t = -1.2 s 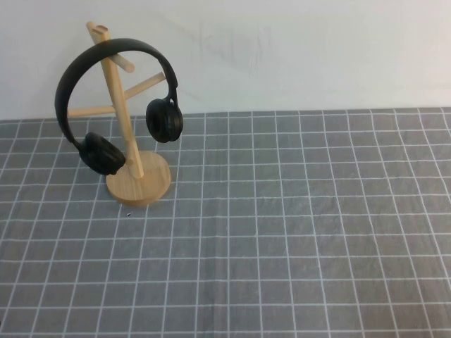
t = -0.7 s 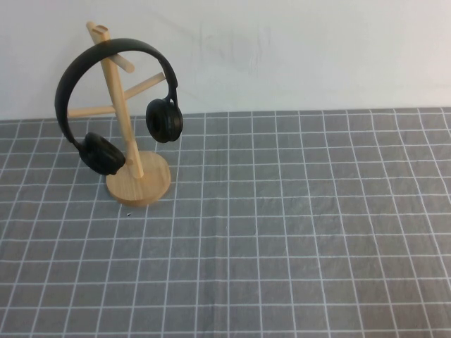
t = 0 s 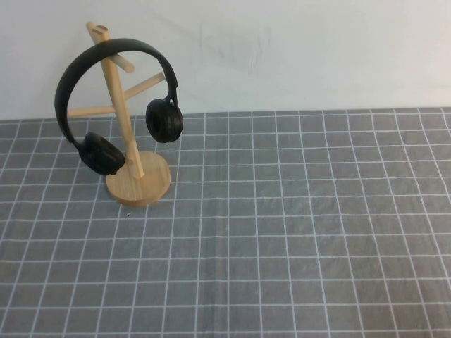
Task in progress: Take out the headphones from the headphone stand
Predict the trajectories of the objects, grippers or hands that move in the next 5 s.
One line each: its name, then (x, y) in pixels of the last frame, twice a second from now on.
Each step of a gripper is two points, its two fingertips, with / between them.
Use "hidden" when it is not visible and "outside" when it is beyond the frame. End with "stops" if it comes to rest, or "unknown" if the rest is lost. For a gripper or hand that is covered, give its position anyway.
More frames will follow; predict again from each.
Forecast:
black headphones: (118, 106) (118, 106) (118, 106) (118, 106) (118, 106) (118, 106) (118, 106) (111, 108) (110, 113) (140, 117) (185, 194)
black robot gripper: outside outside outside outside outside (59, 164)/(44, 119) (91, 147)/(86, 113) (96, 123)/(81, 92) (95, 113)/(70, 78) (114, 115)/(81, 73) (167, 179)/(139, 148)

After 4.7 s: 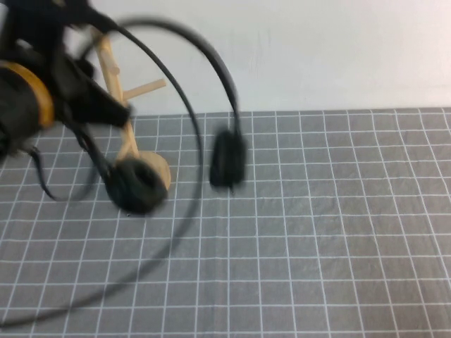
black headphones: (158, 118) (203, 244) (214, 274) stops
black robot gripper: (127, 116)/(90, 70) (195, 220)/(171, 199) (212, 251)/(191, 233) (200, 230)/(173, 215) (99, 201)/(70, 164) outside outside outside outside (12, 323)/(2, 315) (12, 323)/(2, 316)

